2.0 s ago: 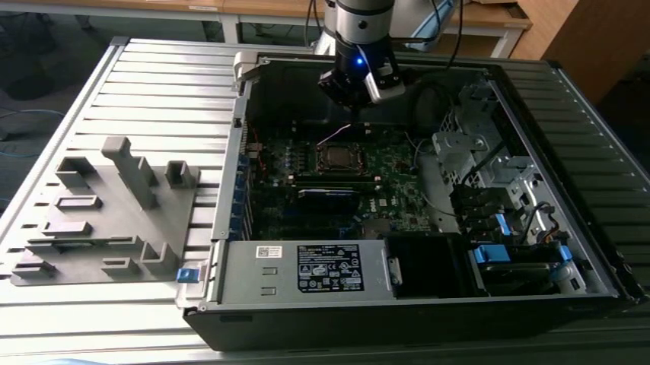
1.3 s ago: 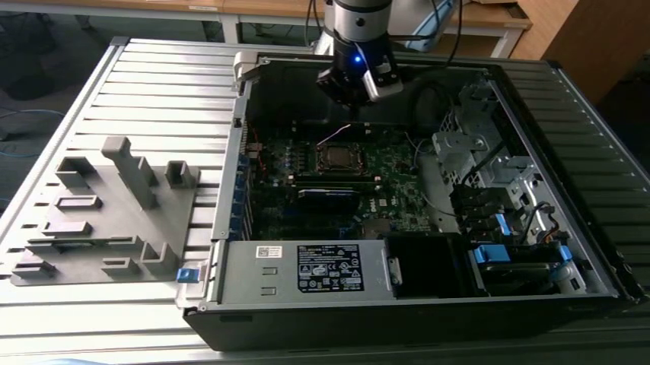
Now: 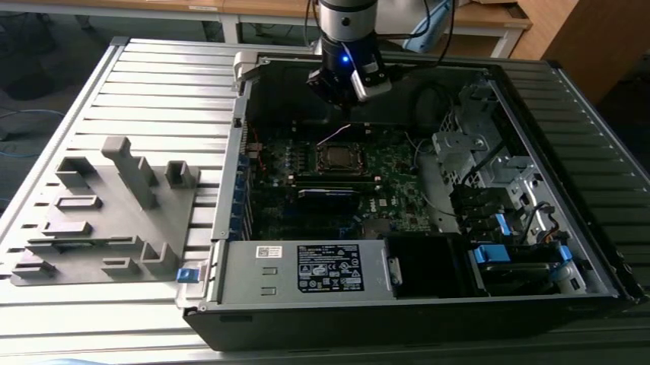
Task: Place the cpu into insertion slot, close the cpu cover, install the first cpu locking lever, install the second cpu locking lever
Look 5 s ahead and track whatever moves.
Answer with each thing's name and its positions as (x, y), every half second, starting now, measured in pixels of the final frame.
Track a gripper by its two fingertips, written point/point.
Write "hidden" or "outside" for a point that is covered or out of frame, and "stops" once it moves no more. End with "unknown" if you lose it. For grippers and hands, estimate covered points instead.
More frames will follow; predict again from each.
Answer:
gripper: (347, 117)/(347, 116) (345, 118)/(345, 118) (345, 122)/(344, 122) (344, 125)/(344, 125) (344, 129)/(344, 129) stops

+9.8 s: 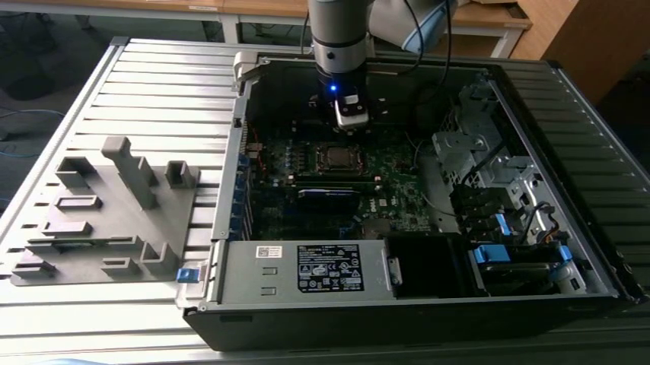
gripper: (347, 138)/(347, 138) (347, 137)/(347, 137) (347, 137)/(347, 137) (347, 133)/(347, 133) stops

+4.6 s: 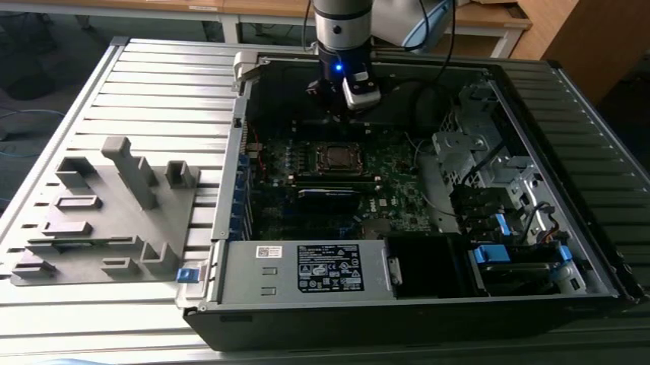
gripper: (347, 129)/(347, 129) (347, 129)/(347, 129) (344, 129)/(344, 129) (344, 130)/(343, 130) (344, 134)/(344, 134) (345, 139)/(345, 139) (345, 142)/(345, 142) stops

